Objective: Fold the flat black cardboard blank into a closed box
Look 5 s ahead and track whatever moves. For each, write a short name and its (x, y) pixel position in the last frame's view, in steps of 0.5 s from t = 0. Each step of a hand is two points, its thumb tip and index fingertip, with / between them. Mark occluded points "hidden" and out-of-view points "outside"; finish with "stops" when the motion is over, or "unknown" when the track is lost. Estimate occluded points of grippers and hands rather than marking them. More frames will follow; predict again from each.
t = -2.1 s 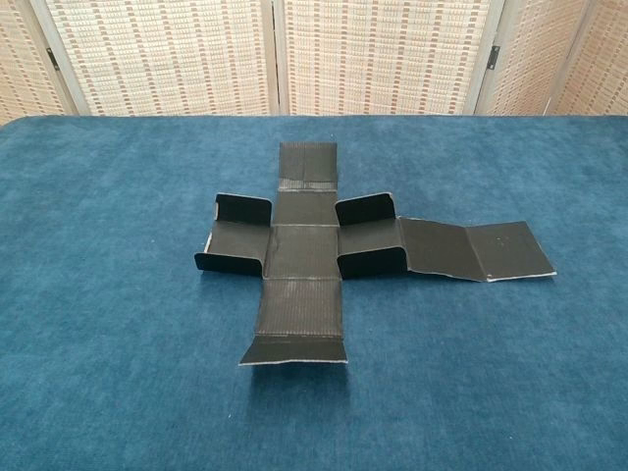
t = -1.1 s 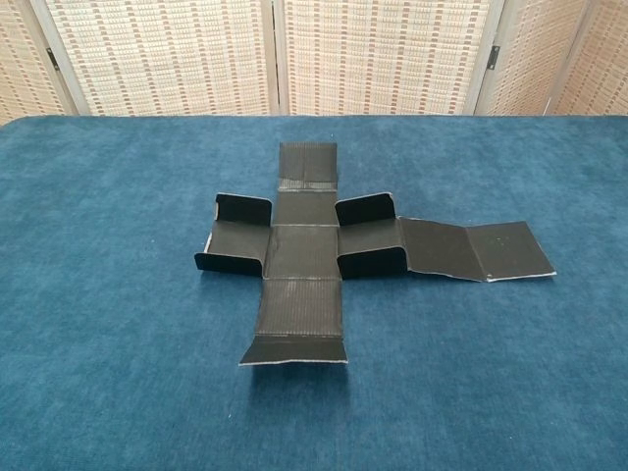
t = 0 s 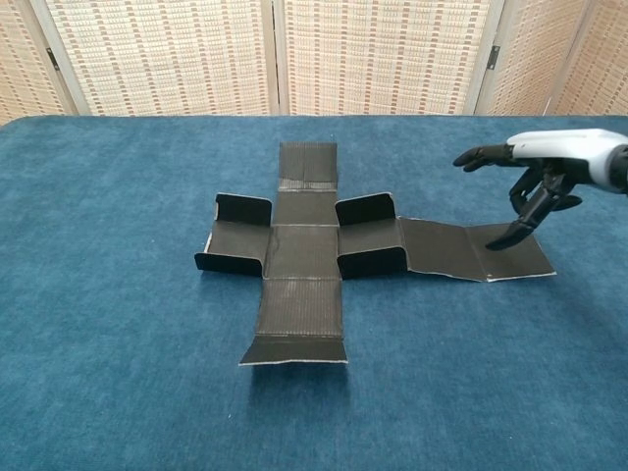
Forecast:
black cardboard box: (339, 253) (339, 253) (339, 253) (339, 253) (333, 250) (326, 248) (321, 252) (313, 255) (308, 265) (316, 276) (316, 271)
left robot hand: outside outside outside outside outside (41, 228)/(63, 142) (123, 252)/(157, 164) (174, 263)/(202, 179) (195, 259)/(227, 162) (219, 278)/(258, 180) (233, 298)/(268, 207)
right robot hand: (488, 246)/(455, 164) (457, 268)/(425, 195) (442, 280)/(411, 210) (436, 282)/(407, 214) (423, 269)/(399, 204) (411, 253)/(385, 185) (405, 253)/(375, 181) (395, 252)/(364, 180) (392, 246)/(348, 178) (385, 234)/(315, 179) (366, 224)/(280, 185)

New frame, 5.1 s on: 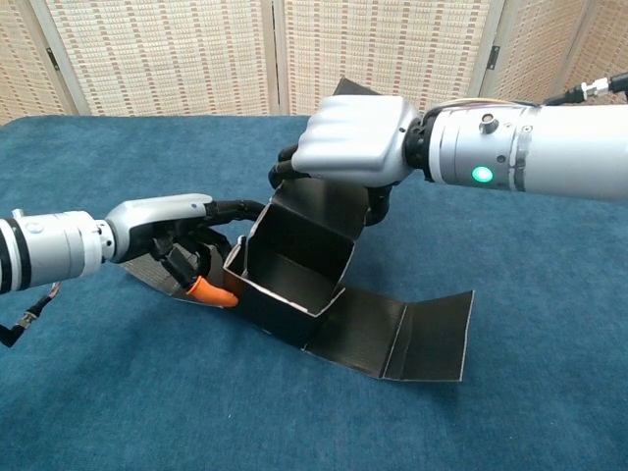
black cardboard box: (316, 270) (305, 253) (296, 245) (264, 202) (224, 119) (216, 81) (220, 103) (225, 136) (235, 181) (241, 216) (234, 226)
left robot hand: (235, 301)/(269, 212) (245, 311)/(263, 233) (238, 310)/(253, 234) (209, 251)/(220, 197) (176, 139)/(198, 144) (165, 81)/(205, 116) (173, 110)/(206, 121) (185, 157)/(204, 132) (193, 217)/(208, 163) (204, 268)/(222, 202) (205, 273)/(228, 212)
right robot hand: (361, 222)/(274, 186) (341, 216)/(251, 184) (341, 196)/(247, 148) (432, 125)/(396, 27) (510, 110)/(495, 0) (405, 44)/(373, 0) (335, 43)/(295, 0) (285, 63)/(240, 0) (259, 94)/(177, 32) (294, 183)/(217, 119) (333, 259)/(223, 174)

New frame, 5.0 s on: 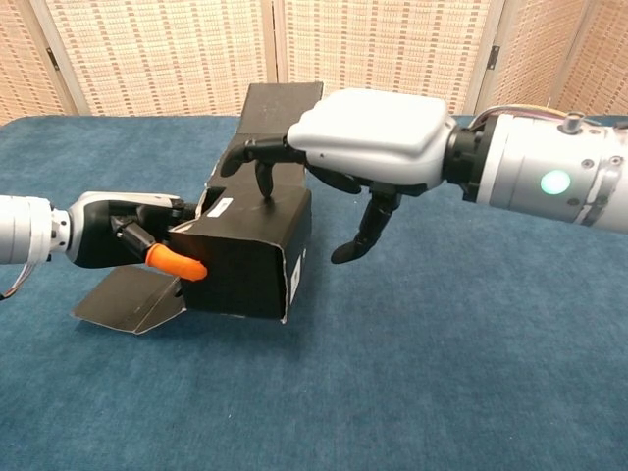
black cardboard box: (234, 226) (238, 250) (249, 269) (255, 267) (257, 267) (258, 267) (266, 270) (274, 272) (285, 266) (284, 263) (278, 262)
left robot hand: (205, 273)/(228, 212) (214, 297)/(237, 226) (222, 325)/(246, 241) (227, 331)/(249, 242) (229, 334)/(251, 243) (229, 336)/(251, 246) (234, 335)/(253, 250) (239, 331)/(254, 250) (240, 324)/(252, 245) (234, 308)/(252, 221) (211, 281)/(233, 186)
right robot hand: (333, 259)/(223, 174) (303, 281)/(212, 214) (320, 299)/(235, 238) (319, 303)/(247, 252) (305, 303)/(252, 266) (304, 308)/(260, 282) (315, 316)/(274, 290) (322, 318)/(277, 291) (340, 307)/(277, 270) (384, 292)/(293, 207) (414, 328)/(353, 210)

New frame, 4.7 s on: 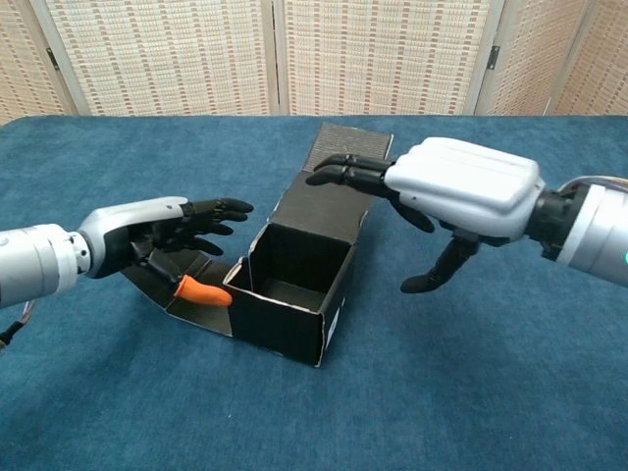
black cardboard box: (281, 263) (277, 262) (271, 258) (257, 249) (253, 242) (257, 181) (238, 99) (257, 116) (269, 140) (274, 162) (271, 186)
left robot hand: (231, 299)/(251, 208) (197, 269)/(221, 171) (186, 257)/(210, 161) (176, 255)/(201, 164) (168, 252)/(192, 161) (129, 209)/(154, 170) (151, 313)/(177, 274) (164, 229)/(185, 179) (180, 189)/(205, 134) (195, 179)/(226, 122) (200, 220)/(235, 171)
right robot hand: (402, 287)/(307, 181) (422, 355)/(384, 230) (336, 334)/(331, 230) (321, 304)/(316, 213) (301, 302)/(310, 215) (281, 231)/(302, 170) (271, 133)/(306, 93) (304, 156)/(329, 114) (297, 191)/(319, 137) (292, 223)/(310, 156) (290, 255)/(304, 179)

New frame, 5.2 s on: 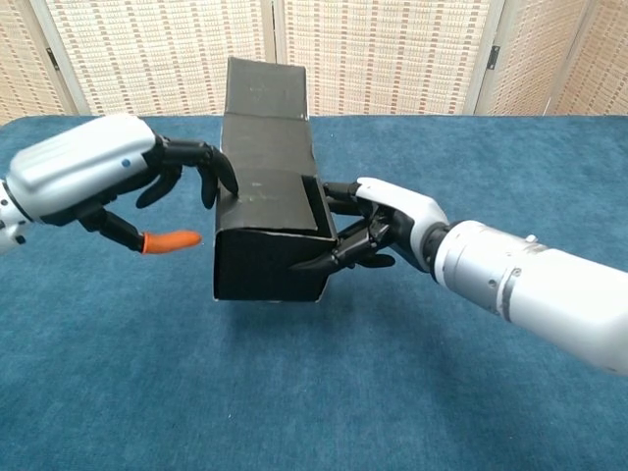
black cardboard box: (270, 196) (267, 231) (263, 237) (262, 237) (260, 240) (257, 242) (258, 235) (255, 230) (246, 241) (253, 248) (253, 248)
left robot hand: (199, 237)/(235, 193) (204, 262)/(247, 210) (210, 276)/(244, 238) (216, 293)/(240, 260) (217, 303)/(237, 270) (215, 304)/(235, 270) (200, 282)/(233, 224) (170, 254)/(214, 171) (145, 247)/(179, 163) (134, 302)/(176, 214) (172, 316)/(209, 233)
right robot hand: (290, 268)/(302, 189) (287, 297)/(297, 220) (284, 302)/(293, 226) (282, 304)/(291, 227) (280, 308)/(290, 230) (277, 309)/(289, 231) (276, 300)/(289, 225) (275, 303)/(287, 222) (274, 332)/(282, 234) (323, 318)/(330, 214) (371, 191)/(380, 83)

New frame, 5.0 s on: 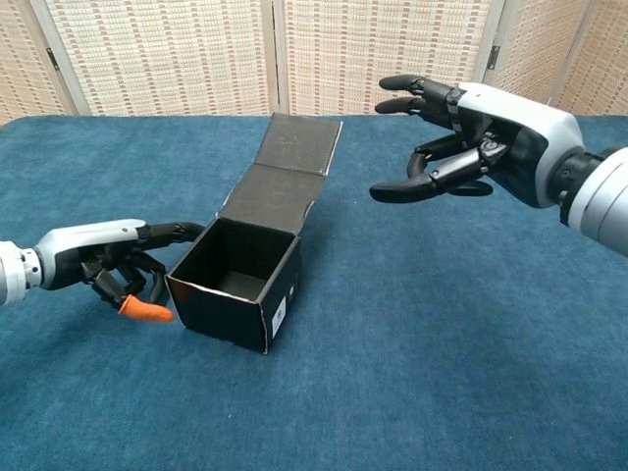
black cardboard box: (253, 248) (253, 248) (258, 230) (262, 203) (232, 247) (230, 268) (222, 266) (224, 263) (232, 264) (233, 261) (243, 259)
left robot hand: (172, 316)/(209, 233) (195, 319)/(220, 238) (210, 306)/(226, 225) (216, 287)/(228, 200) (211, 287)/(230, 203) (200, 303)/(218, 220) (186, 307)/(208, 209) (154, 298)/(186, 200) (106, 282)/(152, 180) (87, 271)/(133, 167) (44, 242)/(76, 135)
right robot hand: (371, 191)/(380, 83) (382, 193)/(393, 92) (358, 192)/(369, 108) (309, 178)/(319, 117) (224, 134)/(257, 81) (233, 205)/(235, 112) (234, 233)/(226, 132) (243, 258)/(217, 153) (256, 283)/(219, 199) (269, 272)/(241, 213) (334, 207)/(295, 109)

